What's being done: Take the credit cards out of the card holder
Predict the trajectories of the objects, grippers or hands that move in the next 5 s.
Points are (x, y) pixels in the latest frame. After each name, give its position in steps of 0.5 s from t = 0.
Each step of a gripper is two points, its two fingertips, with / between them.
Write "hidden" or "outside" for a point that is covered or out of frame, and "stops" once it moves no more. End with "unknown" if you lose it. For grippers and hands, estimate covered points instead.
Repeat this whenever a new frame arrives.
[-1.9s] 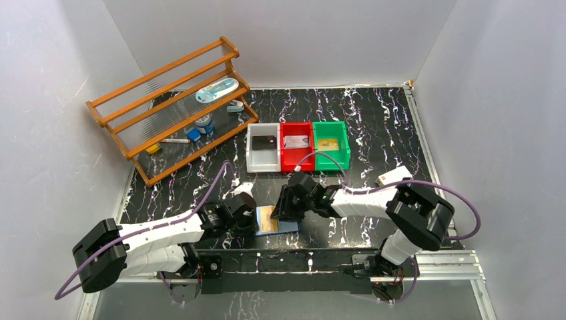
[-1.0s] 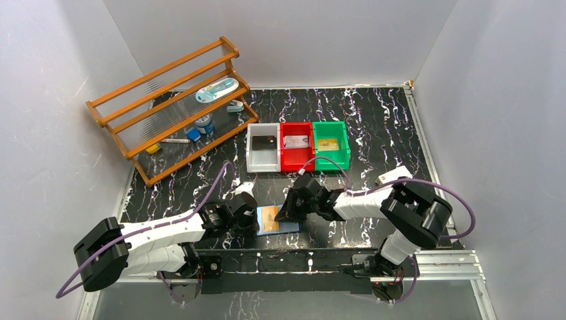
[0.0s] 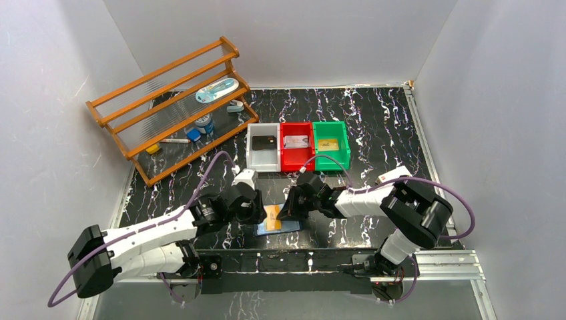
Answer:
gold credit card: (273, 217) (275, 217) (276, 217) (278, 216) (276, 215) (280, 214) (283, 214) (284, 213) (285, 213) (288, 213) (292, 208)
robot's left gripper: (258, 213)/(266, 214) (259, 218)/(265, 219) (258, 220)/(262, 220) (261, 217)/(264, 217) (261, 217)/(263, 217) (260, 218)/(261, 218) (270, 202)/(278, 204) (269, 216)/(275, 216) (271, 216)/(275, 216) (270, 216)/(274, 216) (264, 217)/(271, 217)
robot's right gripper: (278, 217)/(279, 218) (278, 218)/(279, 218) (280, 216)/(281, 216) (282, 214)/(284, 214) (280, 216)/(280, 216) (286, 214)/(286, 214) (287, 214)/(287, 214) (288, 214)/(288, 214) (285, 212)/(286, 213) (291, 213)/(291, 213) (294, 212)/(294, 212)

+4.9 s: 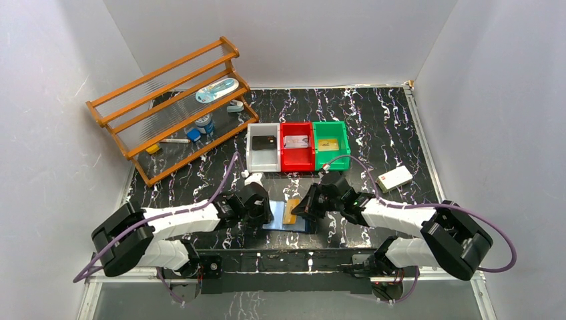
gold credit card: (292, 211) (292, 197) hidden hidden hidden hidden hidden hidden hidden (328, 144) (328, 144)
robot's left gripper: (267, 217)/(272, 217) (260, 214)/(267, 214) (231, 186)/(253, 184) (210, 184)/(237, 185) (205, 182)/(234, 182) (206, 183)/(234, 183) (206, 184)/(234, 184) (207, 185)/(235, 185) (206, 185)/(234, 185) (208, 186)/(236, 186) (219, 186)/(245, 188)
robot's right gripper: (293, 212)/(293, 212) (294, 207)/(294, 207) (311, 162)/(311, 162) (332, 151)/(332, 151) (332, 144)/(332, 144) (331, 139)/(331, 139) (330, 143)/(330, 143) (329, 143)/(329, 143) (330, 150)/(332, 144) (325, 132)/(334, 124) (300, 176)/(309, 177)

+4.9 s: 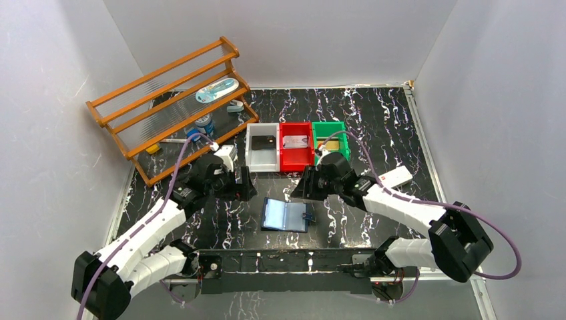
robot's left gripper: (234, 190)/(256, 191) (264, 199)/(275, 201) (271, 211)/(284, 215) (273, 212)/(283, 214) (272, 211)/(282, 213) (270, 212)/(280, 214) (270, 212)/(280, 214) (269, 213)/(279, 215) (267, 213)/(278, 215) (253, 208)/(270, 211) (244, 219)/(260, 221)
robot's right gripper: (292, 194)/(300, 195) (288, 202)/(294, 204) (292, 210)/(297, 212) (292, 208)/(299, 211) (296, 207)/(306, 211) (294, 212)/(304, 218) (296, 213)/(306, 220) (300, 207)/(309, 214) (307, 201)/(314, 208) (291, 205)/(301, 208) (286, 214)/(296, 215)

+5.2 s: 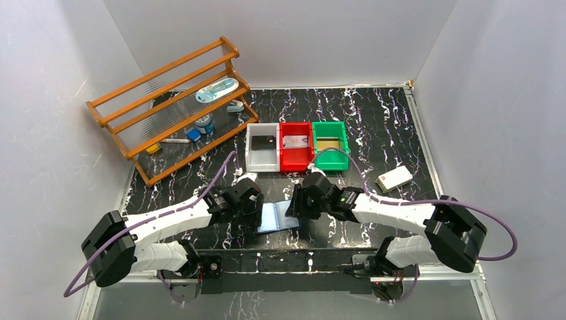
robot's left gripper: (244, 219)/(260, 221) (254, 219)/(261, 220) (257, 220)/(260, 221) (258, 220)/(260, 221) (257, 221)/(259, 221) (248, 216)/(255, 216) (246, 219)/(259, 218) (253, 220)/(262, 220) stops
robot's right gripper: (286, 214)/(296, 215) (286, 217)/(296, 218) (285, 218)/(294, 219) (275, 216)/(284, 217) (267, 222)/(276, 224) (262, 221)/(274, 223) (268, 214)/(281, 216) (284, 212)/(296, 214) (286, 217)/(299, 219) (284, 216)/(296, 217) (283, 214)/(295, 216)

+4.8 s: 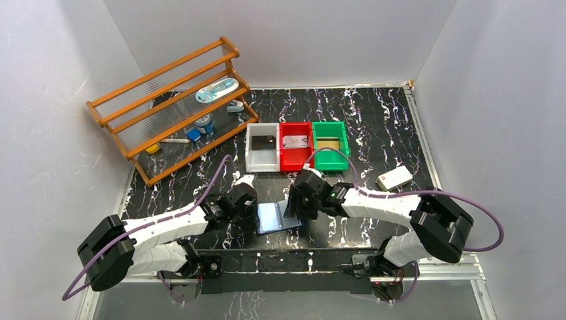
robot's left gripper: (255, 220)/(259, 220) (255, 221)/(259, 221) (255, 220)/(259, 221) (255, 221)/(258, 221) (250, 215)/(258, 215) (254, 207)/(269, 208) (259, 205)/(272, 204) (266, 212)/(273, 212) (262, 220)/(268, 220) stops
robot's right gripper: (285, 215)/(297, 217) (283, 214)/(295, 215) (271, 211)/(281, 212) (266, 214)/(276, 216) (276, 209)/(287, 211) (280, 207)/(289, 210) (275, 212)/(285, 215) (274, 213)/(283, 216) (274, 214)/(282, 216) (277, 216)/(279, 216) (279, 215)/(279, 215)

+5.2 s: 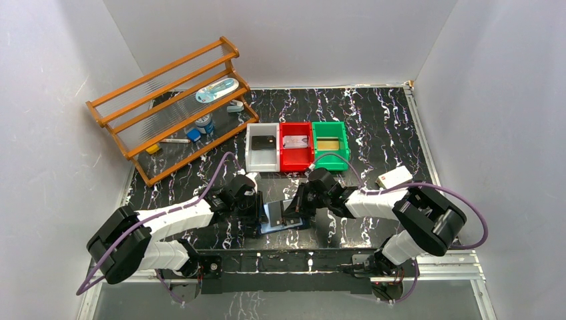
robot's left gripper: (262, 220)/(267, 220) (259, 212)/(269, 212) (267, 217)/(277, 217) (268, 218)/(276, 217) (266, 218)/(273, 217) (256, 218)/(266, 218) (260, 211)/(272, 212) (271, 216)/(280, 216) (268, 220)/(275, 220) (266, 220)/(273, 220) (258, 217)/(271, 218)

